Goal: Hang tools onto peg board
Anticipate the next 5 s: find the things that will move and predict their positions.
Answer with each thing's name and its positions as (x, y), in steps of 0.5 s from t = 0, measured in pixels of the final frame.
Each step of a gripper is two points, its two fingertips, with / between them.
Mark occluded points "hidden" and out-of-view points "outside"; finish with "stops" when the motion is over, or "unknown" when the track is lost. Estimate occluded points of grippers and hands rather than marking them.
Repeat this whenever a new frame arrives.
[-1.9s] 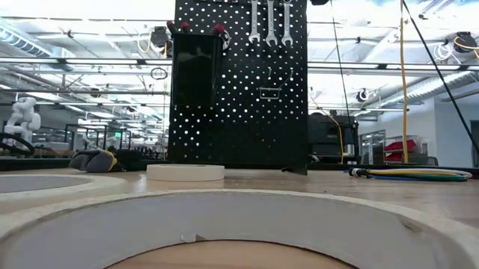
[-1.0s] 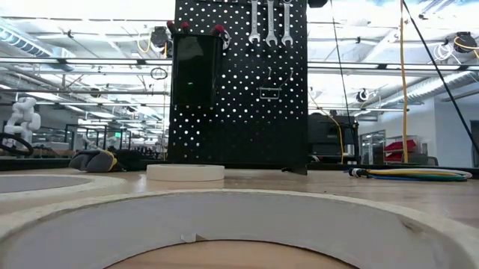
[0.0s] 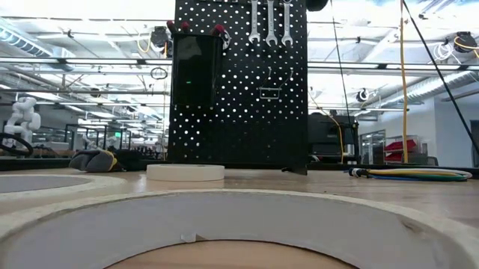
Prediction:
robot's right gripper: outside outside outside outside outside outside outside outside (238, 9)/(238, 10) (238, 10)/(240, 18) (237, 26)/(241, 38)

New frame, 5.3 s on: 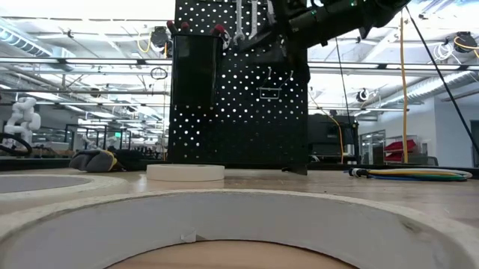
masking tape roll: (186, 173) (186, 173) (186, 173) (186, 173) (186, 173) (186, 173) (185, 173) (183, 162) (193, 106) (208, 18) (210, 1)
robot's left gripper: outside outside (142, 57)/(127, 43) (162, 136)/(150, 136) (178, 135)/(174, 134) (181, 137)/(176, 136) (177, 171)/(169, 176) (173, 179)/(167, 179) (189, 101)/(182, 98) (222, 4)/(220, 8) outside
robot's right gripper: (240, 49)/(246, 61) (249, 0)/(251, 18) outside/(285, 3) outside/(325, 29) outside/(369, 22) (405, 5)/(375, 37) (342, 1)/(331, 32) (329, 38)/(325, 60) (349, 108)/(352, 119) (307, 26)/(311, 49) outside

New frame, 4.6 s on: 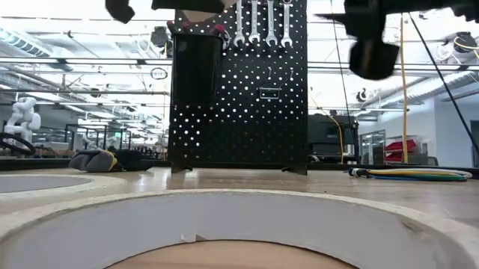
masking tape roll: (210, 2) (210, 1) (210, 2) (210, 3) (234, 15) (265, 34) (289, 53) (279, 80) (274, 95) stops
robot's left gripper: outside outside outside/(220, 4) (221, 0)/(220, 5) (221, 1)/(220, 5) (173, 56)/(171, 57) (163, 34)/(163, 27) (165, 33)/(166, 25) (165, 32)/(166, 24) stops
robot's right gripper: outside/(302, 17) outside outside outside outside outside/(317, 7) (310, 30)/(308, 34) (294, 64)/(293, 66) (289, 75)/(290, 76) (290, 78)/(295, 81) (278, 55)/(279, 57)

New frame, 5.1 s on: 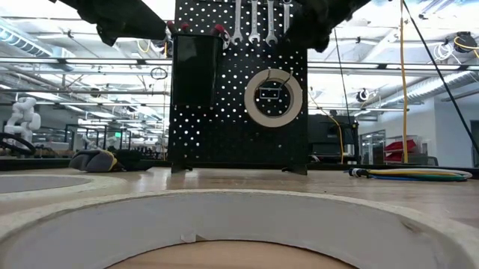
robot's left gripper: (166, 29)/(166, 21) (166, 30)/(166, 21) (166, 30)/(166, 21) (162, 30)/(160, 20) (61, 50)/(21, 24) (87, 106)/(43, 97) (123, 103)/(91, 91) (114, 112)/(78, 102) (110, 132)/(63, 123) (107, 147)/(44, 137) (91, 196)/(25, 198)
robot's right gripper: (273, 52)/(274, 52) (266, 77)/(266, 77) (270, 78)/(270, 78) (266, 58)/(266, 58) outside outside outside outside outside outside outside

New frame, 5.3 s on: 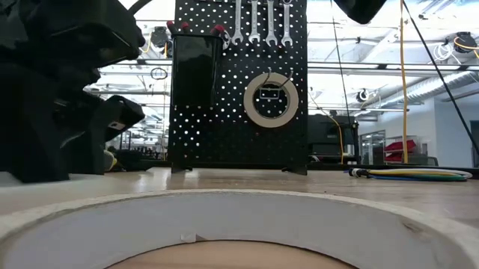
masking tape roll: (28, 189) (97, 119) (166, 49) (208, 8) (218, 22) (240, 50) (264, 63) (283, 78) (278, 93) stops
robot's left gripper: (89, 197)/(58, 200) (160, 106)/(158, 108) (199, 17)/(201, 15) (207, 16)/(210, 14) (208, 18)/(211, 15) (191, 8)/outside (179, 11)/outside (180, 14)/outside stops
robot's right gripper: outside (289, 3)/(289, 5) outside/(269, 4) outside/(249, 18) outside/(236, 17) (250, 21)/(254, 29) (298, 37)/(297, 40) (294, 63)/(293, 65) (287, 79)/(289, 82) (286, 73)/(289, 77) (274, 46)/(276, 51)

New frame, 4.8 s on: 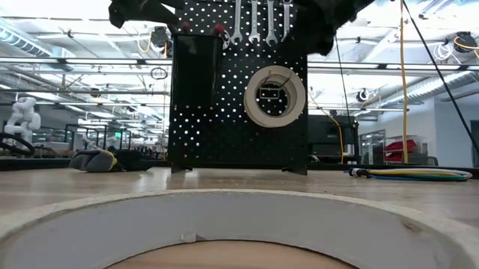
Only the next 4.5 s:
robot's left gripper: (180, 15)/(185, 1) (180, 16)/(185, 2) (179, 17)/(184, 3) (178, 18)/(183, 2) (177, 16)/outside (156, 52)/(140, 33) (154, 66)/(136, 48) (188, 50)/(182, 30) (191, 50)/(189, 27) (202, 36)/(207, 7)
robot's right gripper: (277, 53)/(280, 60) (272, 61)/(272, 61) (269, 75)/(269, 75) (271, 68)/(271, 68) outside outside outside outside outside outside

